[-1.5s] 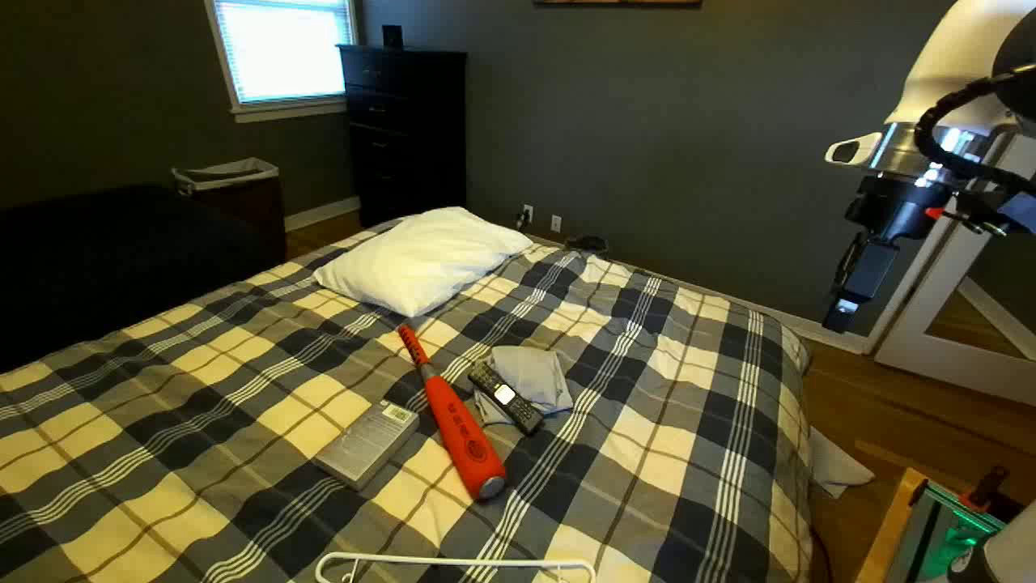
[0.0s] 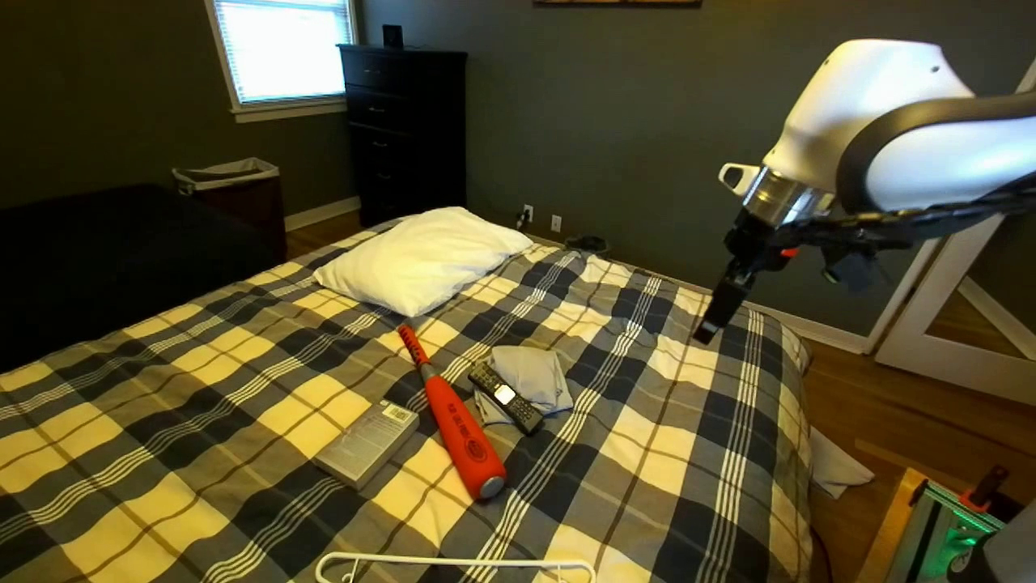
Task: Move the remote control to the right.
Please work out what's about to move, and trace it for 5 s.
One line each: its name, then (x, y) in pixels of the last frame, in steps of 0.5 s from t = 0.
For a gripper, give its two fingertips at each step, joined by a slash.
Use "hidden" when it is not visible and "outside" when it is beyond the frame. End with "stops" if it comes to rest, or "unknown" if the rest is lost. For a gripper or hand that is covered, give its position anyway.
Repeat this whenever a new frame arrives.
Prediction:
gripper: (714, 310)/(702, 340) (680, 343)/(662, 373) (646, 348)/(614, 370) (610, 350)/(575, 371) (586, 355)/(551, 377) (562, 363)/(528, 386) (532, 391)/(502, 417) (530, 386)/(499, 412) (533, 364)/(504, 389) (533, 364)/(505, 388) (528, 379)/(502, 404)

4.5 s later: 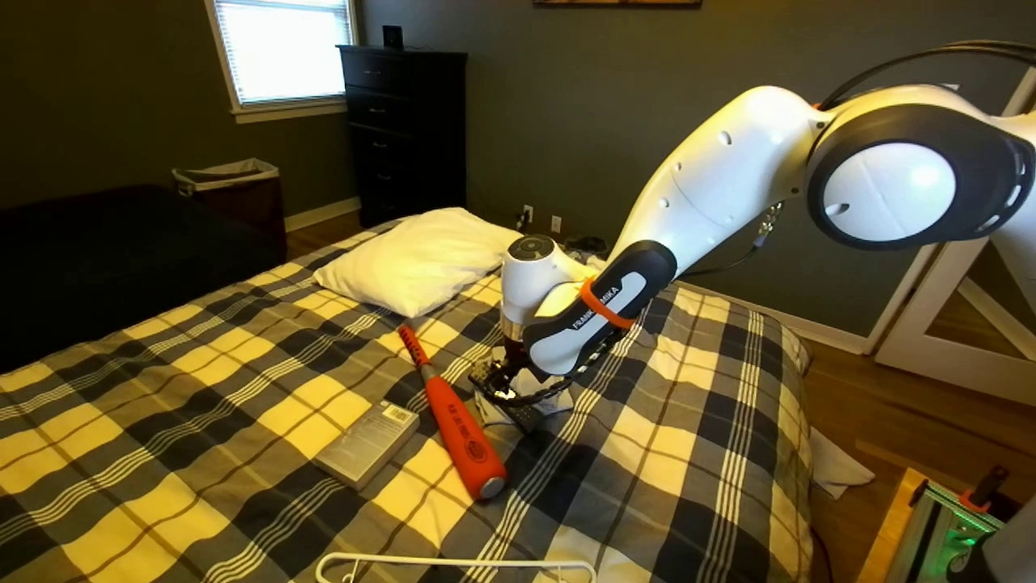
black remote control: (505, 397) (505, 397) (505, 397) (505, 397) (505, 394) (506, 374) (507, 353) (521, 332) (588, 318) (654, 326) (688, 335)
gripper: (534, 365)/(505, 390) (527, 379)/(501, 403) (518, 381)/(493, 404) (515, 388)/(493, 409) (513, 391)/(493, 410) (510, 393)/(495, 406) (500, 371)/(483, 383) (529, 325)/(510, 333) (600, 311)/(580, 314) (664, 326)/(643, 322) (722, 339)/(703, 331)

